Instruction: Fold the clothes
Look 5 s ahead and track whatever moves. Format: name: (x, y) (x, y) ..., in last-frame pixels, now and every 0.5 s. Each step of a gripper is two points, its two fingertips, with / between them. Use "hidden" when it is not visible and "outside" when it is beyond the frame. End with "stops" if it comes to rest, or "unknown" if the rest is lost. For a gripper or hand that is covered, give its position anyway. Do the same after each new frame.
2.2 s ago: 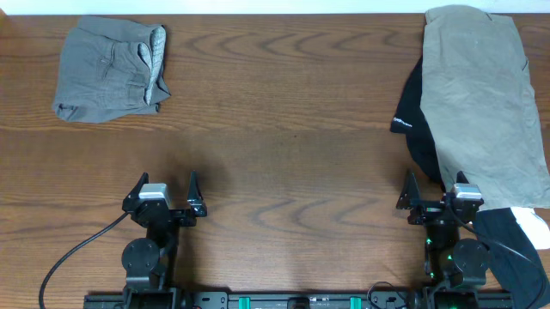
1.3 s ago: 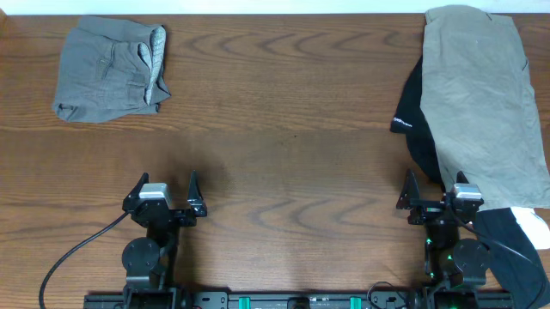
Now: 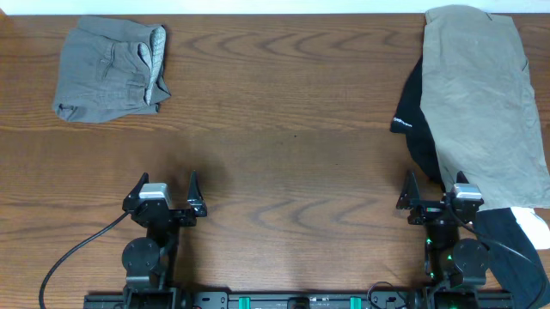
robot's left gripper: (148, 175)/(193, 172) (148, 175)/(193, 172) (148, 175)/(193, 172) (148, 175)/(193, 172) (148, 175)/(193, 172) (147, 164)/(194, 165) (152, 116)/(198, 116) (166, 89)/(210, 90) (182, 76)/(225, 78) (206, 79)/(246, 82) (214, 85)/(253, 89)
robot's right gripper: (410, 169)/(457, 172) (410, 169)/(457, 172) (410, 169)/(457, 172) (410, 169)/(457, 172) (417, 167)/(465, 172) (411, 160)/(461, 159) (412, 92)/(462, 90) (399, 44)/(446, 39) (434, 41)/(478, 42) (493, 49)/(533, 58) (487, 71)/(518, 81)

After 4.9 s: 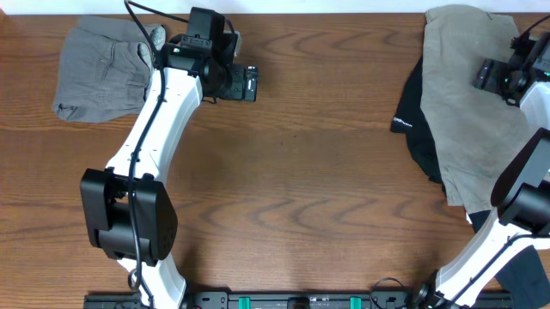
khaki shorts: (483, 112) (483, 112) (483, 112) (482, 111) (476, 106) (435, 108) (385, 113) (335, 118) (319, 122) (313, 125) (313, 125)
robot's left gripper: (214, 84)/(253, 88) (214, 87)/(253, 90) (213, 89)/(252, 93) (216, 90)/(249, 92) (195, 71)/(232, 72) (115, 97)/(156, 86) (95, 102)/(136, 88) (89, 101)/(131, 87) (118, 93)/(160, 87) (194, 82)/(212, 87) (197, 83)/(223, 93)
robot's right gripper: (484, 70)/(516, 79) (518, 94)/(546, 111) (529, 105)/outside (532, 112)/(532, 112) (507, 32)/(507, 32) (311, 35)/(311, 35) (223, 108)/(223, 108) (188, 153)/(204, 138) (279, 98)/(313, 87) (322, 136)/(322, 136) (318, 135)/(330, 133)

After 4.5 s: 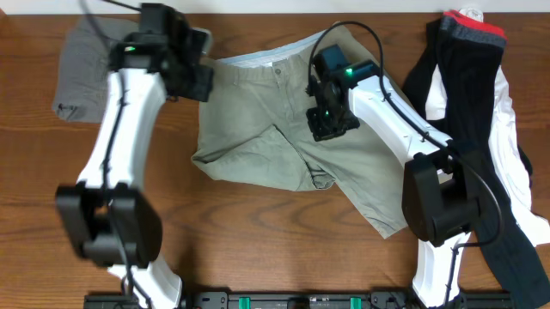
khaki shorts: (313, 125) (313, 125) (311, 127) (300, 137) (290, 147) (284, 151) (283, 139) (279, 101) (283, 91) stops
robot's left gripper: (194, 82)/(212, 87) (197, 83)/(223, 93) (206, 94)/(210, 96) (182, 136)/(183, 136) (148, 152)/(186, 142) (125, 110)/(168, 96) (124, 103)/(167, 90) (123, 98)/(166, 85) (128, 100)/(170, 87) (124, 98)/(168, 90) (83, 113)/(127, 98)
robot's right gripper: (322, 136)/(322, 136) (318, 135)/(330, 133) (315, 133)/(330, 130) (309, 110)/(329, 107) (313, 122)/(333, 118) (319, 134)/(337, 131) (316, 106)/(335, 102) (294, 58)/(321, 53) (300, 46)/(333, 41) (292, 78)/(323, 62) (253, 110)/(285, 99)

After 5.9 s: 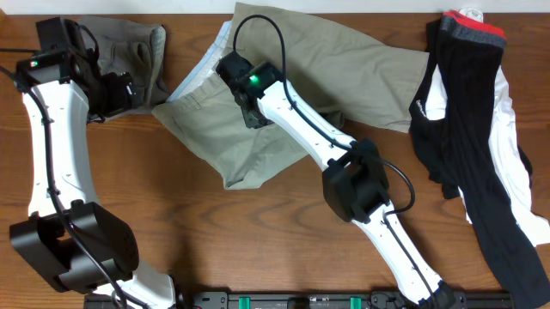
khaki shorts: (283, 91) (284, 92) (284, 94) (285, 95) (289, 108) (290, 115) (290, 115) (290, 115) (290, 116) (288, 131) (283, 143)
robot's left gripper: (89, 118)/(133, 103) (90, 120)/(133, 104) (90, 122)/(134, 106) (90, 123)/(134, 107) (90, 123)/(134, 107) (127, 102)/(167, 102) (157, 129)/(184, 130) (163, 131)/(177, 128) (170, 139)/(174, 138) (172, 176)/(173, 175) (173, 203)/(175, 203)
robot's right gripper: (266, 117)/(277, 114) (292, 129)/(292, 129) (293, 135)/(293, 135) (314, 174)/(314, 174) (319, 228)/(342, 222) (306, 153)/(341, 150) (312, 146)/(345, 141) (309, 142)/(343, 137) (308, 139)/(342, 134) (309, 130)/(342, 126) (318, 125)/(350, 123)

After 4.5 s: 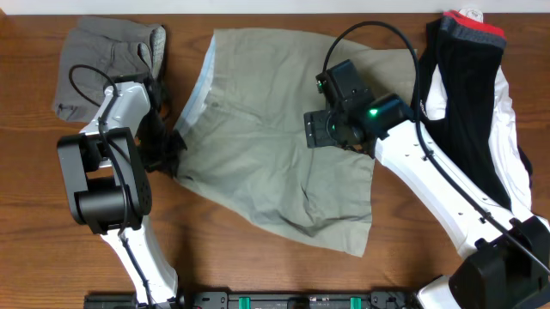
khaki shorts: (288, 131) (283, 143) (282, 143) (281, 142) (281, 142) (281, 142) (289, 127) (293, 119) stops
robot's left gripper: (172, 176)/(173, 175) (173, 203)/(175, 203) (150, 205)/(189, 192) (124, 157)/(167, 140) (125, 134)/(163, 116) (128, 134)/(166, 116) (127, 128)/(165, 111) stops
robot's right gripper: (309, 130)/(342, 126) (318, 125)/(350, 123) (309, 116)/(339, 115) (308, 118)/(338, 117) (349, 127)/(350, 127) (344, 126)/(344, 126) (341, 99)/(341, 99) (334, 100)/(362, 103) (365, 121)/(389, 120) (378, 127)/(384, 127) (400, 128)/(400, 128)

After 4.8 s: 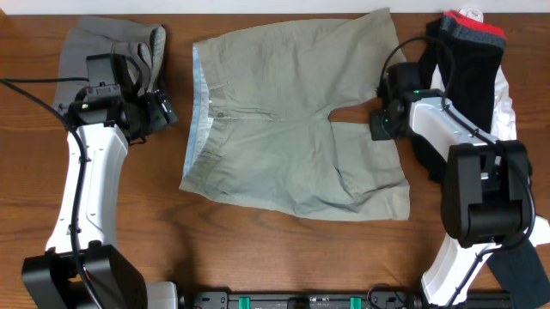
robot's left gripper: (130, 129)/(167, 112) (130, 129)/(167, 112) (131, 148)/(172, 132) (153, 196)/(182, 170) (179, 200)/(185, 170) (200, 190)/(209, 161) (203, 186)/(203, 185) (203, 184)/(204, 183) (192, 181)/(192, 180) stops
robot's right gripper: (385, 131)/(385, 131) (409, 114)/(420, 115) (403, 103)/(439, 114) (407, 157)/(432, 174) (403, 184)/(420, 205) (404, 185)/(420, 206) (403, 187)/(419, 206) (401, 189)/(418, 209) (401, 203)/(419, 224) (388, 190)/(411, 218) (381, 210)/(403, 235)

